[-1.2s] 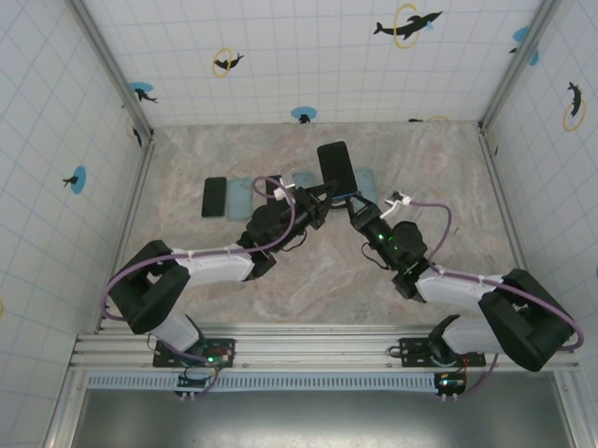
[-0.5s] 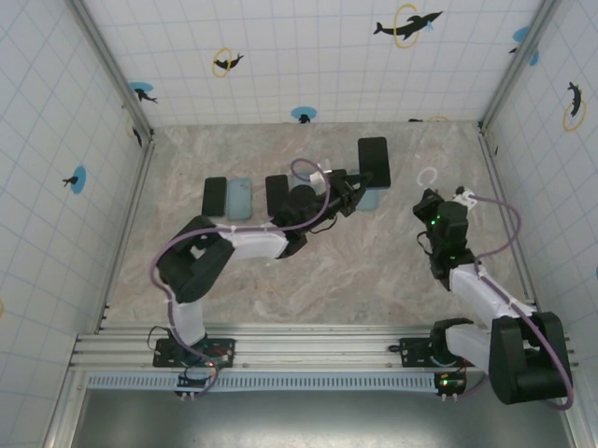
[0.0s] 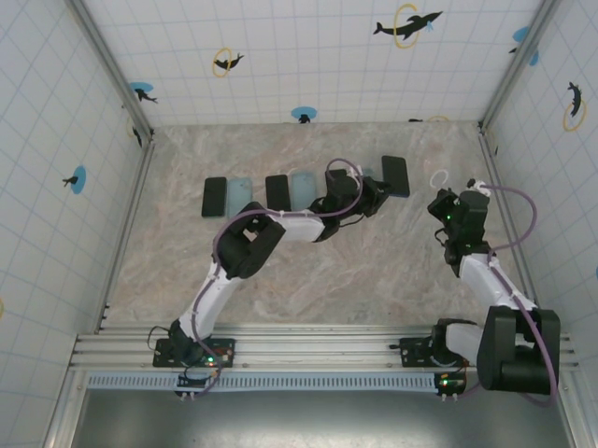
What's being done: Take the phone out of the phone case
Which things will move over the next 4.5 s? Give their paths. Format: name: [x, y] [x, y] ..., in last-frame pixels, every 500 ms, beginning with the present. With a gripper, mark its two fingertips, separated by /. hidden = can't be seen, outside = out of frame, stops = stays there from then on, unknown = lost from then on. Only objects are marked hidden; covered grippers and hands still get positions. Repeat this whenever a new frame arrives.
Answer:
black smartphone: [395, 176] [398, 188] stops
clear phone case with white ring: [439, 179] [433, 185] [430, 189] [425, 198] [428, 195] [430, 192] [427, 188] stops
robot's left gripper: [394, 188]/[395, 186] [398, 197]/[398, 196] [396, 198]/[400, 192] [392, 200]/[399, 194] [392, 203]/[402, 197] [391, 195]/[403, 190] [386, 173]/[403, 168] [343, 181]/[365, 176] [267, 187]/[297, 184] [193, 239]/[222, 232]
robot's right gripper: [441, 190]/[443, 192] [435, 195]/[437, 196] [432, 199]/[434, 201] [427, 206]/[429, 207] [429, 206]/[431, 207] [435, 198]/[437, 200] [431, 194]/[434, 196] [432, 194]/[443, 203] [418, 185]/[439, 193] [407, 221]/[438, 226]

